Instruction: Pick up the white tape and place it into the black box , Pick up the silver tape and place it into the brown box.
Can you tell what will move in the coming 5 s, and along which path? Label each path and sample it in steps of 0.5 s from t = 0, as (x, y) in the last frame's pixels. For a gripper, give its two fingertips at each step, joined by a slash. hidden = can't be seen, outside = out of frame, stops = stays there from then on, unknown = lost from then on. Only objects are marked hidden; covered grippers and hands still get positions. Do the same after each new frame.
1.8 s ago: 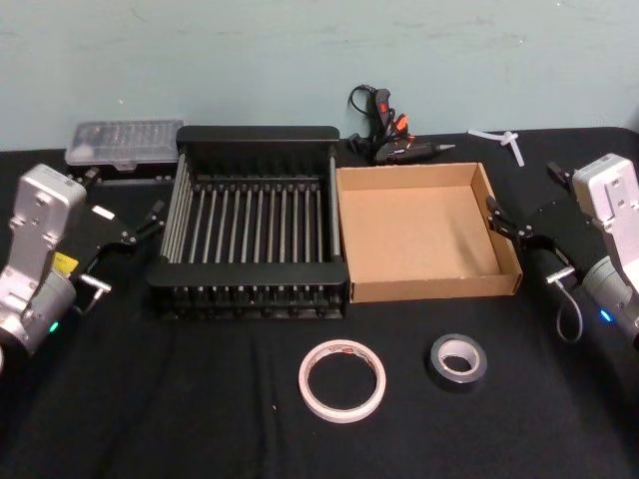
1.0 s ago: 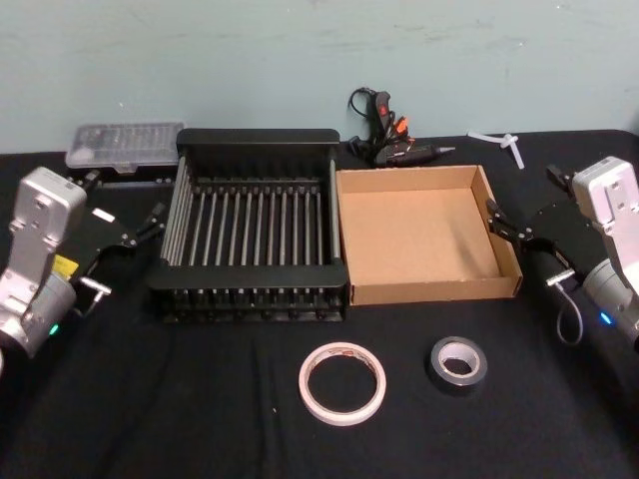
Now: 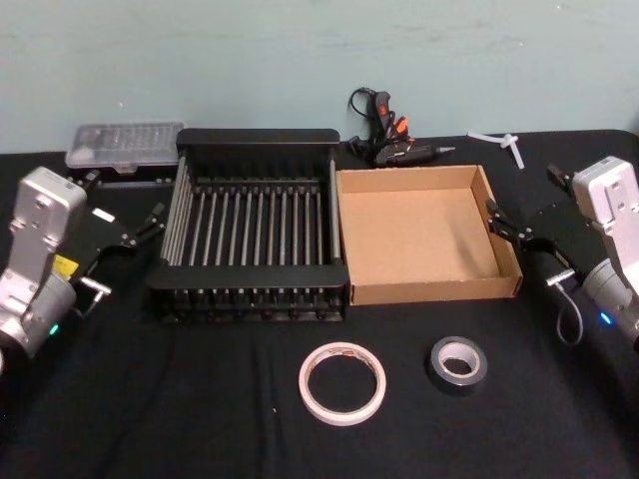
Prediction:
robot's right gripper: (491, 192)/(548, 163) (490, 188)/(548, 159) (485, 193)/(543, 166) (478, 230)/(535, 203) (470, 268)/(526, 243) (465, 307)/(519, 283) (459, 336)/(511, 310) (459, 345)/(511, 320) (456, 342)/(508, 318) (450, 343)/(501, 319) (451, 344)/(502, 319)

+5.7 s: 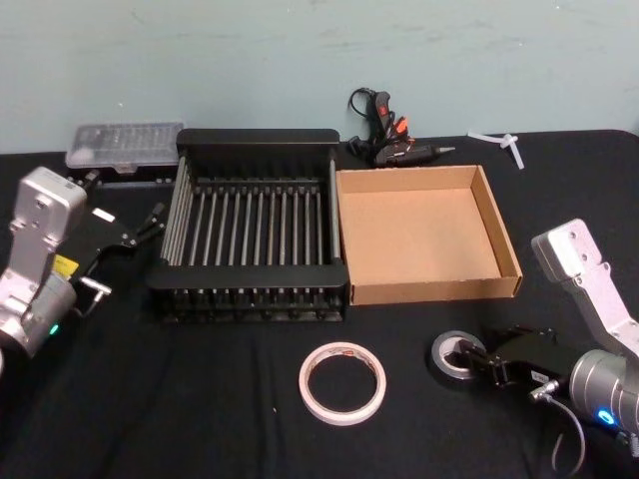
silver tape roll: (457, 359) (460, 352) (462, 345) (467, 296) (465, 242) (451, 208) (438, 198) (429, 209) (424, 217) (424, 222) (424, 228)
robot's right gripper: (462, 337)/(489, 324) (473, 333)/(482, 329) (470, 321)/(479, 316) (476, 274)/(485, 269) (477, 218)/(487, 213) (461, 184)/(470, 179) (446, 175)/(455, 170) (436, 189)/(445, 185) (432, 195)/(441, 191) (425, 197)/(445, 187) (413, 202)/(457, 182)

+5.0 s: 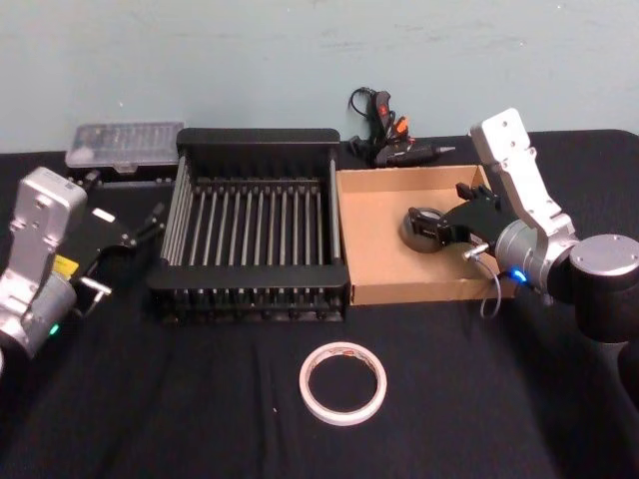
robot's right gripper: (413, 202)/(457, 182) (412, 201)/(460, 178) (412, 180)/(463, 156) (406, 198)/(458, 169) (398, 251)/(447, 218) (383, 306)/(430, 271) (366, 338)/(411, 300) (351, 353)/(395, 313) (346, 364)/(389, 322) (345, 368)/(388, 326) (342, 371)/(385, 330)

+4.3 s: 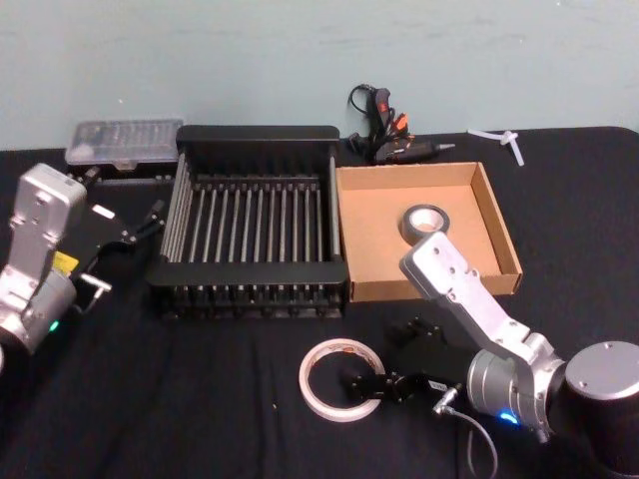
robot's right gripper: (346, 367)/(389, 325) (343, 370)/(386, 329) (343, 372)/(385, 331) (342, 374)/(385, 333) (341, 370)/(383, 329) (337, 370)/(379, 328) (338, 371)/(380, 329) (341, 367)/(376, 331) (351, 357)/(367, 341) (359, 352)/(364, 347) (357, 342)/(362, 338)

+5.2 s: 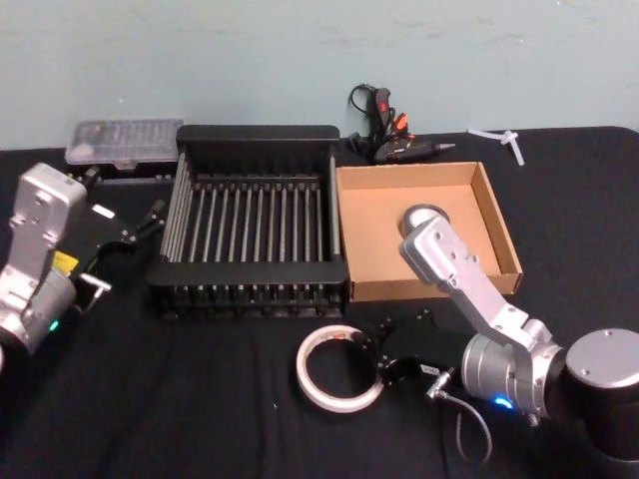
white tape roll: (340, 368) (344, 338) (350, 293) (344, 252) (324, 229) (304, 207) (279, 191) (261, 191) (257, 204) (260, 207) (262, 210)
robot's right gripper: (356, 330)/(360, 326) (357, 304)/(362, 299) (370, 252)/(375, 247) (366, 210)/(371, 206) (349, 185)/(354, 181) (329, 167)/(334, 163) (291, 151)/(296, 147) (277, 155)/(282, 151) (272, 168)/(276, 164) (268, 170)/(278, 160) (257, 179)/(286, 150)

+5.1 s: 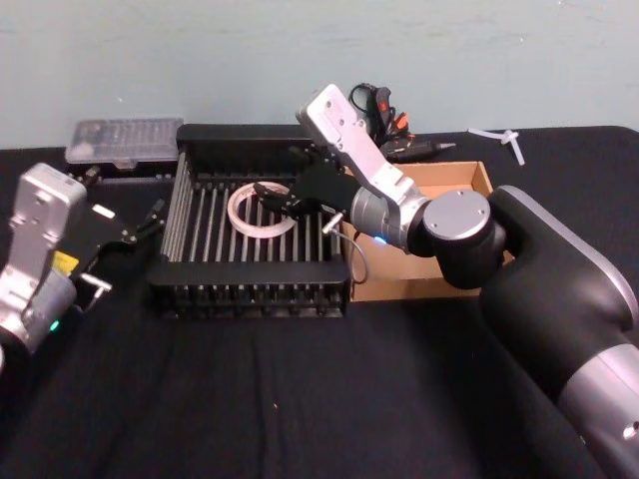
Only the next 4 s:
robot's right gripper: (255, 180)/(288, 148) (260, 160)/(304, 121) (322, 138)/(372, 102) (393, 160)/(449, 131) (414, 185)/(470, 159) stops

